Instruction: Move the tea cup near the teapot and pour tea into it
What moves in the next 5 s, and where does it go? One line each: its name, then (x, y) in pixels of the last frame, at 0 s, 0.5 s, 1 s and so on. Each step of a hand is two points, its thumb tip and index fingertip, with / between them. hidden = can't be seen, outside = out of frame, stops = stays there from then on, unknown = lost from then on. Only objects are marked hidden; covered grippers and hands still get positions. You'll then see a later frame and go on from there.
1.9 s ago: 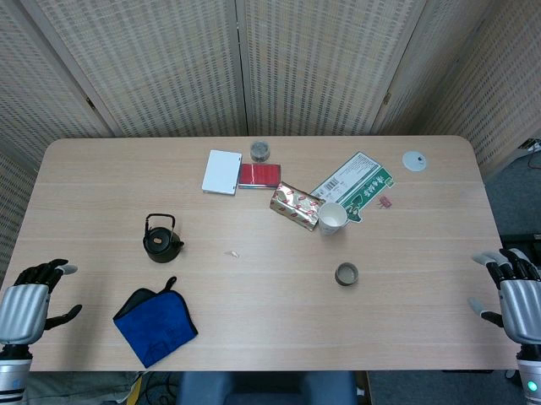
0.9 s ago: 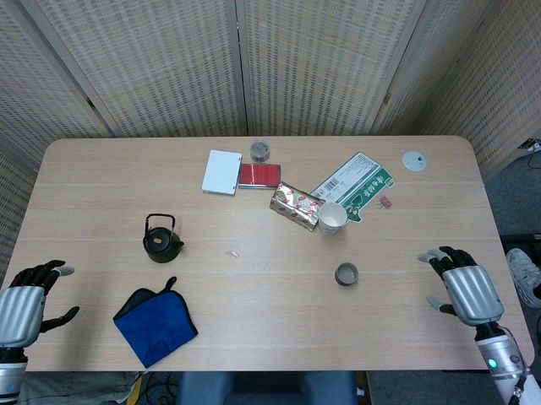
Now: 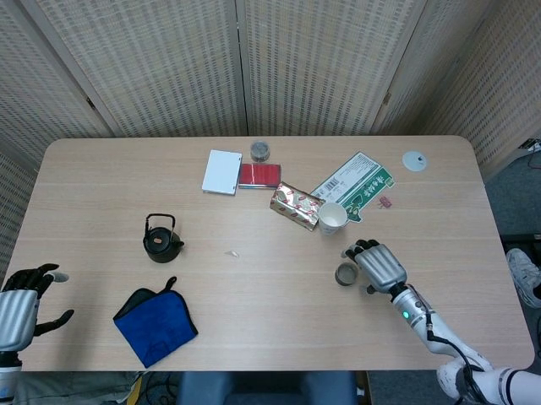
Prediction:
small dark tea cup: (347, 274) (347, 274) (345, 273) (326, 269) (284, 262) (258, 262) (242, 262) stops
left robot hand: (73, 311)/(68, 278) (73, 312)/(68, 279) (72, 312)/(67, 279) (74, 312)/(68, 279) (70, 312)/(66, 279) (65, 314)/(60, 281) (61, 315)/(55, 282) (61, 316)/(55, 282) (66, 311)/(61, 277) (76, 298)/(73, 265) (100, 284)/(102, 244)
right robot hand: (362, 288)/(341, 255) (357, 288)/(338, 257) (352, 287)/(336, 259) (333, 283)/(317, 255) (292, 274)/(273, 248) (264, 273)/(245, 251) (248, 272)/(229, 253) (250, 271)/(229, 251) (272, 258)/(248, 232) (336, 245)/(317, 212) (417, 269)/(407, 232)

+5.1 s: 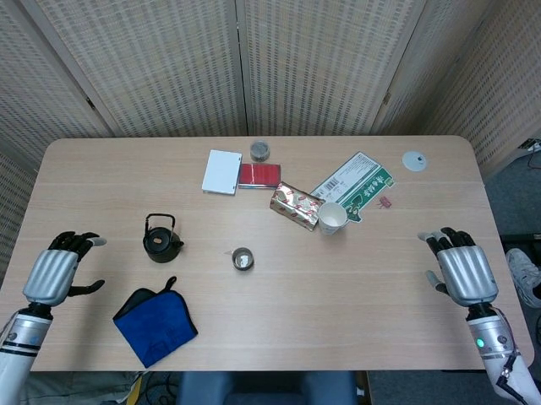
black teapot: (162, 242) (162, 242) (162, 242) (162, 242) (162, 243) (162, 245) (162, 247) (161, 249) (162, 248) (166, 239) (167, 231)
left robot hand: (104, 282)/(106, 241) (133, 255)/(140, 209) (160, 229)/(152, 201) (173, 226)/(157, 211) (179, 228)/(161, 217) (174, 234)/(157, 223) (164, 258)/(155, 234) (152, 272)/(160, 232) (148, 270)/(162, 229) (153, 260)/(165, 218) (151, 251)/(164, 211)
right robot hand: (427, 273)/(418, 235) (448, 273)/(441, 235) (452, 273)/(446, 235) (458, 273)/(452, 236) (461, 273)/(456, 236) (458, 273)/(453, 236) (455, 273)/(450, 235) (461, 270)/(457, 232) (467, 268)/(464, 230) (472, 269)/(470, 231) (473, 267)/(471, 228)

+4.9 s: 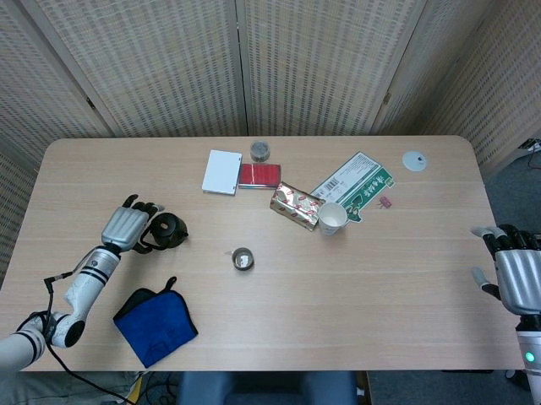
black teapot: (167, 231) (167, 231) (167, 231) (167, 231) (167, 232) (168, 234) (168, 236) (167, 240) (167, 245) (163, 252) (154, 246)
left robot hand: (151, 250)/(163, 208) (150, 262)/(167, 226) (150, 270)/(160, 240) (153, 270)/(162, 242) (154, 270)/(163, 243) (154, 273)/(164, 245) (156, 277)/(161, 252) (158, 278)/(155, 264) (177, 272)/(162, 247) (169, 259)/(159, 246) (155, 249)/(145, 241)
right robot hand: (473, 268)/(471, 230) (473, 262)/(471, 222) (476, 257)/(474, 219) (480, 259)/(478, 220) (483, 261)/(481, 222) (484, 262)/(482, 222) (485, 263)/(484, 223) (487, 263)/(488, 223) (488, 261)/(489, 221) stops

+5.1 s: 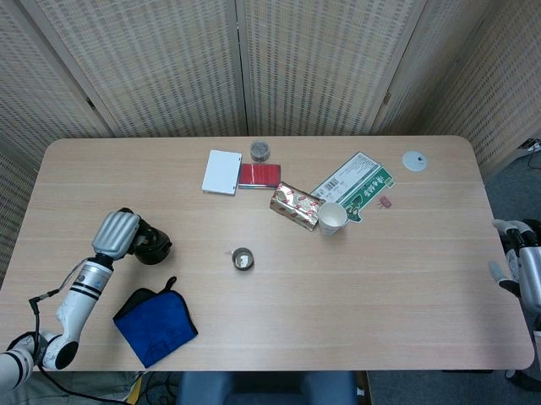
black teapot: (151, 244) (152, 243) (161, 246) (171, 246) (185, 244) (202, 243) (212, 241) (215, 240) stops
left robot hand: (152, 247)/(142, 240) (154, 246)/(143, 238) (165, 250)/(155, 241) (175, 250)/(166, 244) (189, 251)/(182, 244) (207, 251)/(200, 245) (219, 250)/(211, 246) (225, 251)/(217, 247) (230, 252)/(221, 249) (234, 254)/(225, 251) (235, 254)/(226, 251)
right robot hand: (491, 262)/(493, 223) (495, 263)/(496, 223) (499, 264)/(501, 224) (496, 265)/(498, 225) (497, 266)/(499, 226) (500, 267)/(503, 226) (504, 267)/(507, 226) (508, 268)/(511, 227) (511, 269)/(514, 227) (515, 270)/(518, 228) (516, 270)/(520, 228)

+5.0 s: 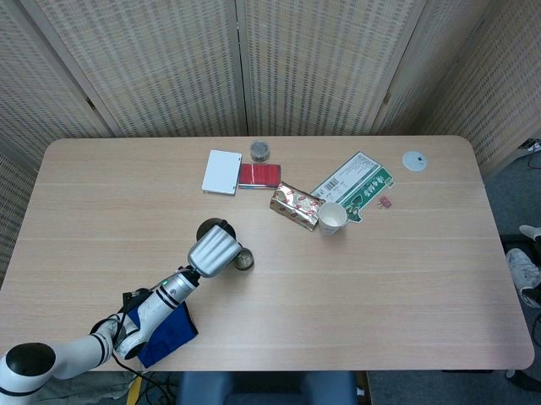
black teapot: (217, 238) (217, 238) (217, 238) (217, 237) (217, 237) (215, 236) (206, 234) (193, 235) (183, 239) (180, 245) (180, 247)
left robot hand: (235, 254)/(226, 251) (235, 254)/(226, 251) (235, 254)/(226, 250) (235, 253)/(225, 250) (234, 251)/(225, 248) (227, 244)/(217, 241) (212, 233)/(198, 232) (202, 227)/(183, 229) (197, 228)/(175, 234) (198, 236)/(175, 240) (200, 243)/(176, 244)
right robot hand: (516, 270)/(520, 228) (517, 270)/(520, 228) (518, 270)/(521, 228) (518, 270)/(522, 228) (519, 270)/(522, 228) (517, 270)/(521, 228) (513, 269)/(516, 227) (506, 268)/(510, 226) (501, 267)/(504, 226) stops

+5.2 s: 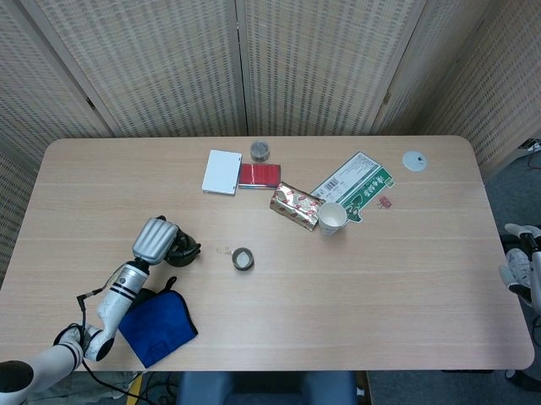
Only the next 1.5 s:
left robot hand: (200, 246)/(177, 246) (199, 242)/(184, 237) (159, 255)/(161, 228) (122, 275)/(116, 254)
right robot hand: (501, 267)/(506, 227) (502, 267)/(506, 227) (479, 275)/(480, 235) (456, 283)/(451, 245)

